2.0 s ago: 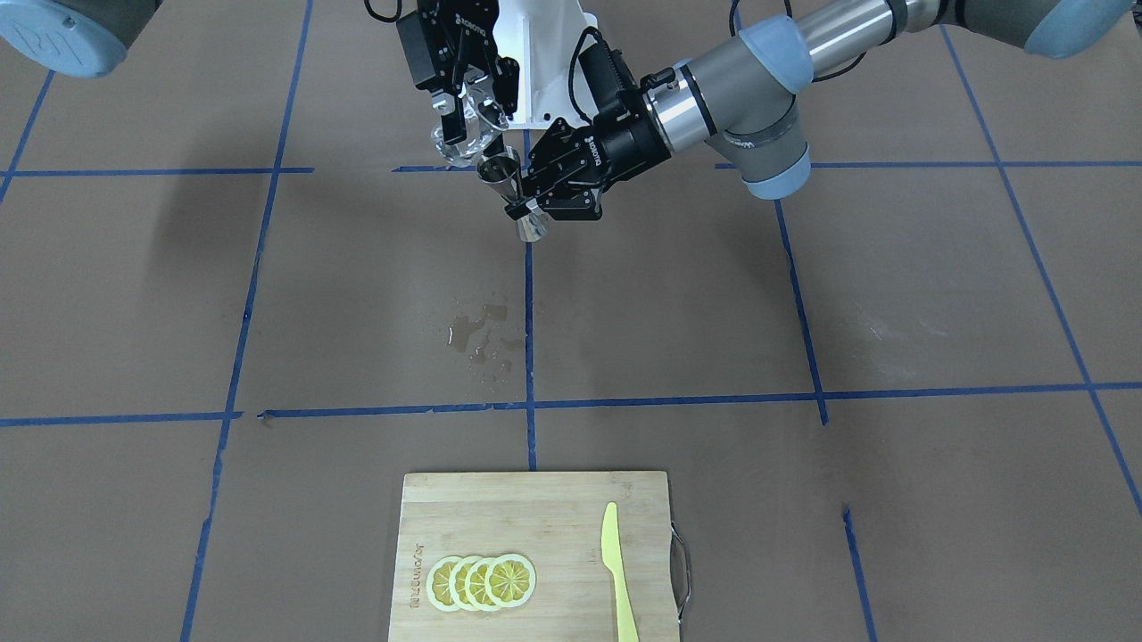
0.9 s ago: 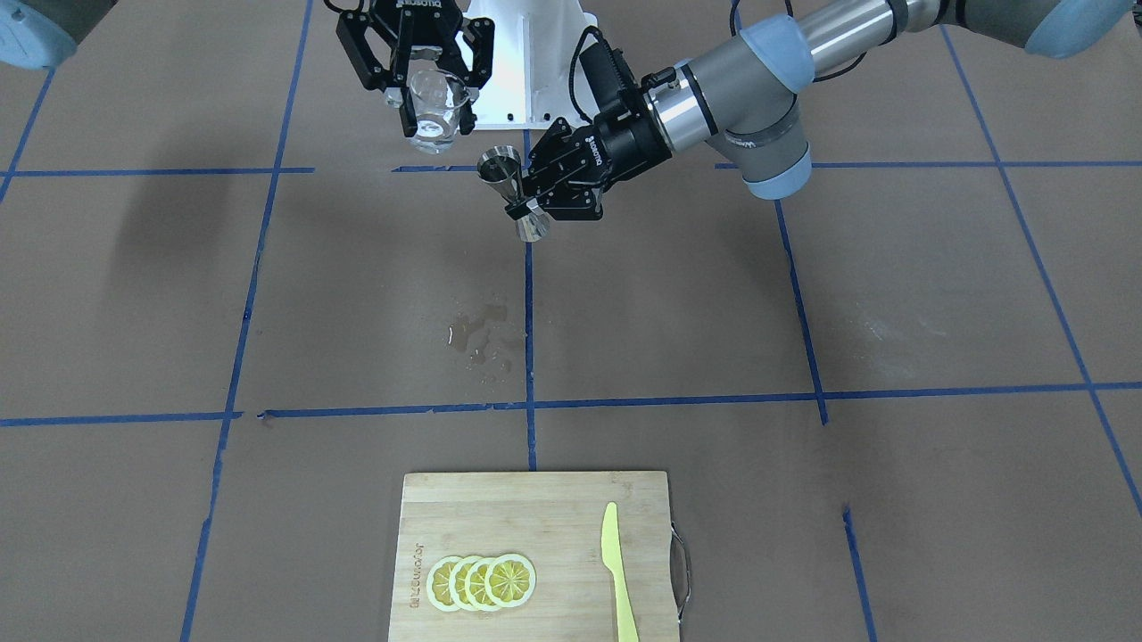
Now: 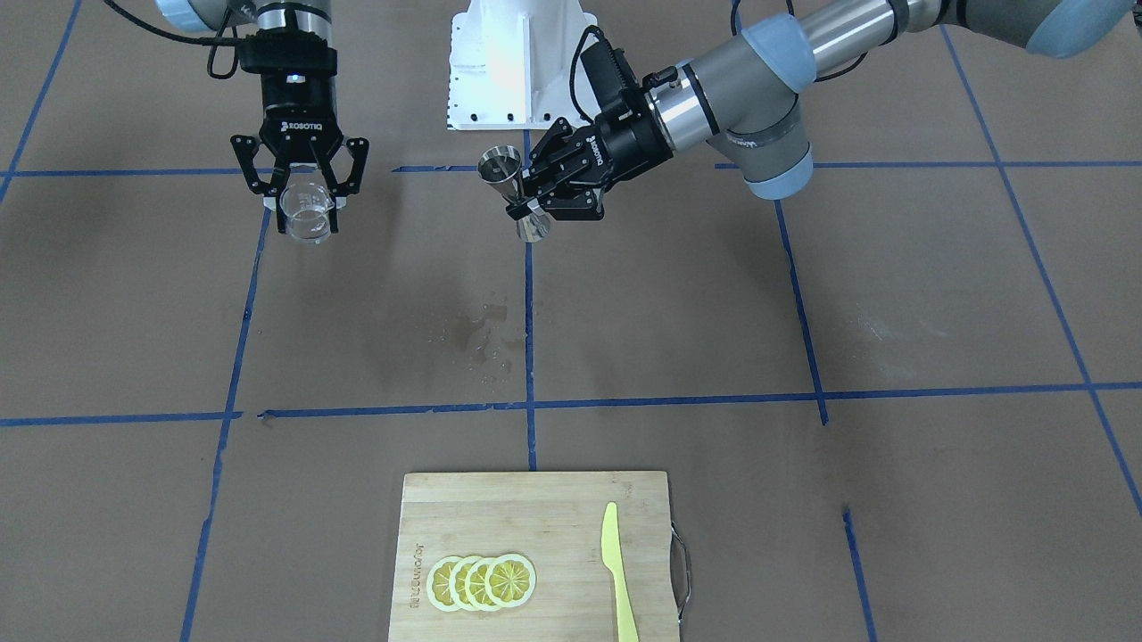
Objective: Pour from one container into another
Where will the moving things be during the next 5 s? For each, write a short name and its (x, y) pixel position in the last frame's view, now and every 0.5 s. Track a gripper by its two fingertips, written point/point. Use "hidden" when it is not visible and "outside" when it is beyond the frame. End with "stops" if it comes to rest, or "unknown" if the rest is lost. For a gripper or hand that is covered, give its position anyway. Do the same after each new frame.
small clear glass cup: (309, 210) (268, 249) (249, 272) (243, 282) (237, 283) (230, 282) stops
robot's right gripper: (335, 229)/(290, 230) (285, 279)/(245, 282) (269, 295)/(231, 297) (262, 303)/(224, 304) (258, 304)/(221, 306) (242, 302)/(206, 304) (246, 302)/(210, 304) (245, 305)/(209, 307) (249, 304)/(205, 306) (261, 295)/(194, 298) (265, 271)/(192, 277)

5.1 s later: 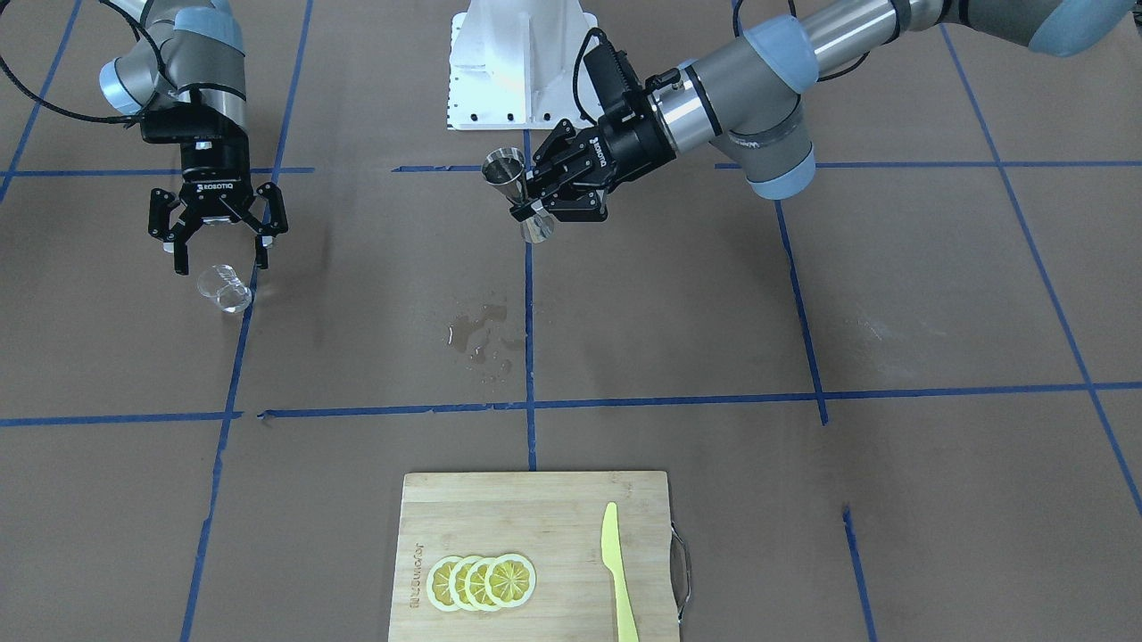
steel double-cone jigger: (517, 194) (517, 194) (517, 194) (517, 194) (537, 196) (560, 197) (642, 198) (744, 210) (827, 235) (896, 257) (905, 265)
robot's left gripper: (515, 215)/(511, 202) (515, 214)/(511, 201) (515, 214)/(511, 201) (516, 216)/(512, 204) (519, 216)/(515, 203) (550, 219)/(545, 206) (648, 222)/(638, 209) (762, 238)/(746, 225) (872, 268)/(854, 259) (898, 288)/(879, 284) (908, 291)/(891, 289)
robot's right gripper: (262, 270)/(187, 277) (183, 328)/(96, 334) (47, 367)/outside outside outside outside stops

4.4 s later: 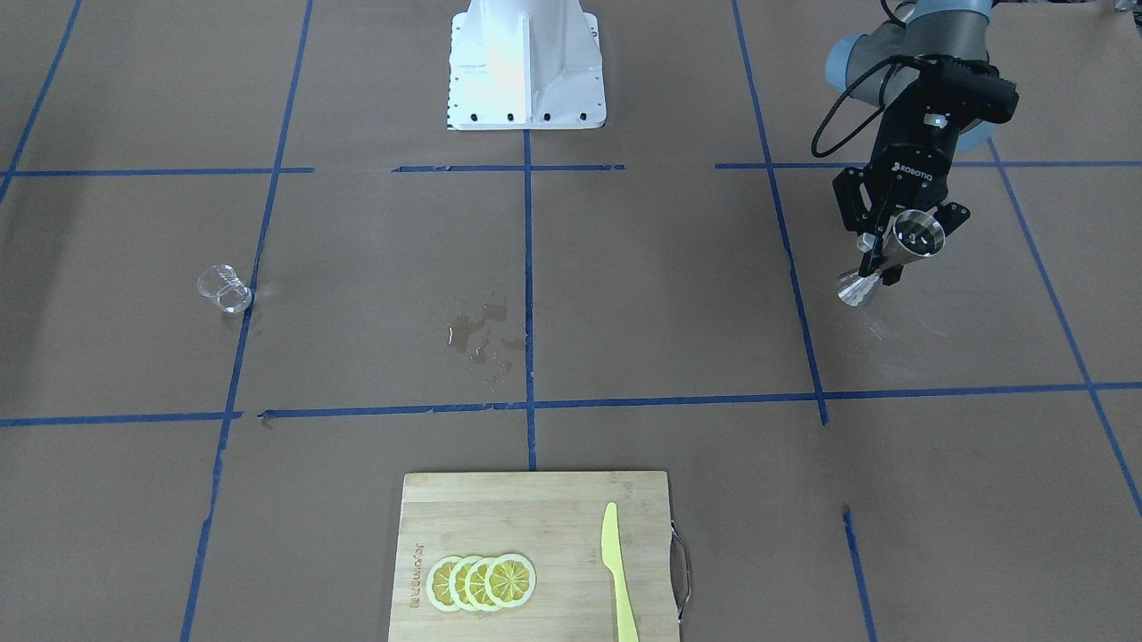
steel double-cone jigger: (894, 255) (903, 264) (913, 272) (898, 271) (873, 266) (856, 261) (847, 254) (838, 247) (832, 243) stops
robot's left gripper: (896, 287)/(877, 283) (906, 289)/(889, 286) (915, 297)/(900, 295) (907, 292)/(893, 292) (876, 287)/(862, 287) (853, 282)/(839, 282) (847, 275)/(833, 274) (844, 267)/(831, 266) (828, 260)/(815, 259) stops

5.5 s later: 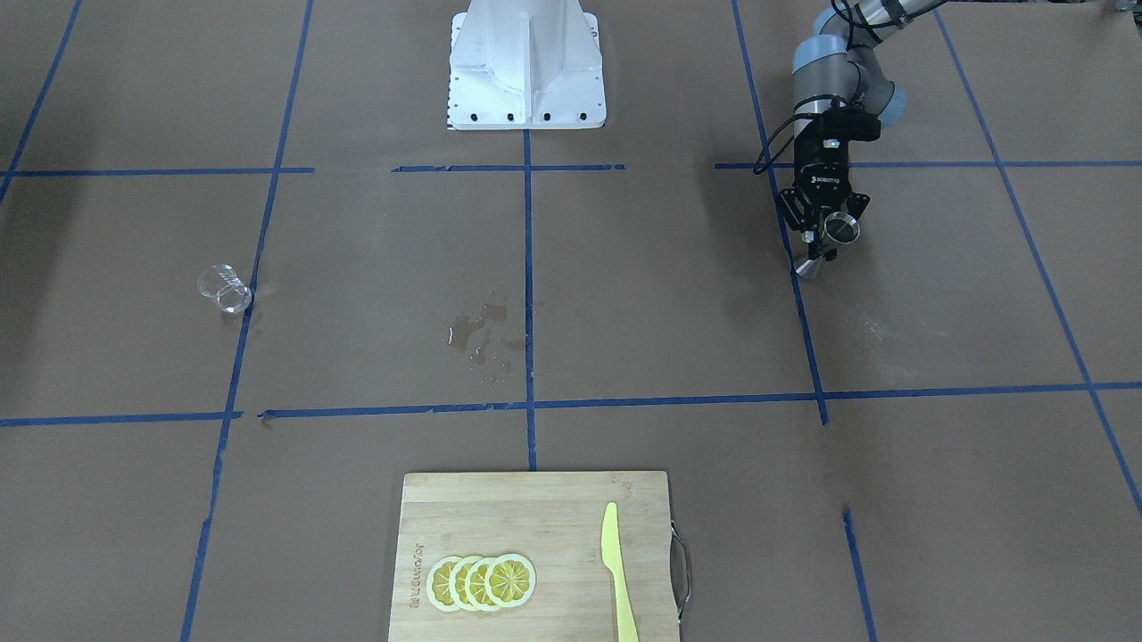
robot's left gripper: (829, 261)/(816, 261) (829, 262)/(816, 261) (829, 262)/(815, 261) (836, 262)/(809, 260) (844, 259)/(802, 257) (851, 252)/(793, 247) (866, 239)/(808, 232) (894, 212)/(833, 201) (874, 191)/(805, 176) (760, 185)/(688, 168) (648, 186)/(572, 155)

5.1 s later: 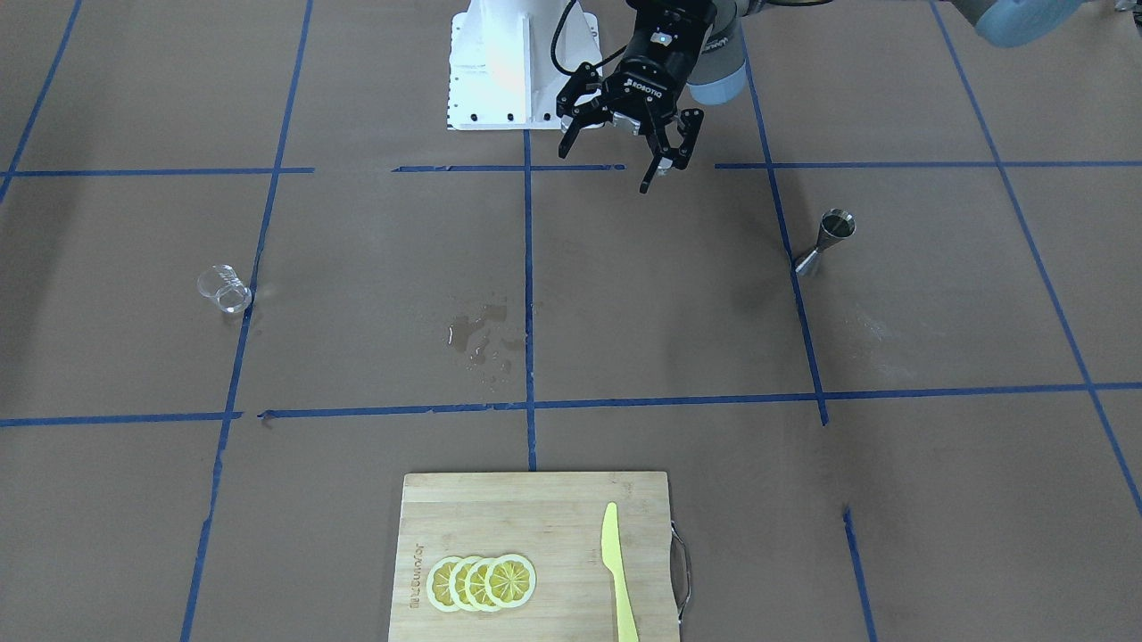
robot's left gripper: (643, 197)/(566, 163) (713, 305)/(627, 258) (1090, 414)/(970, 356) outside outside outside outside outside outside outside outside

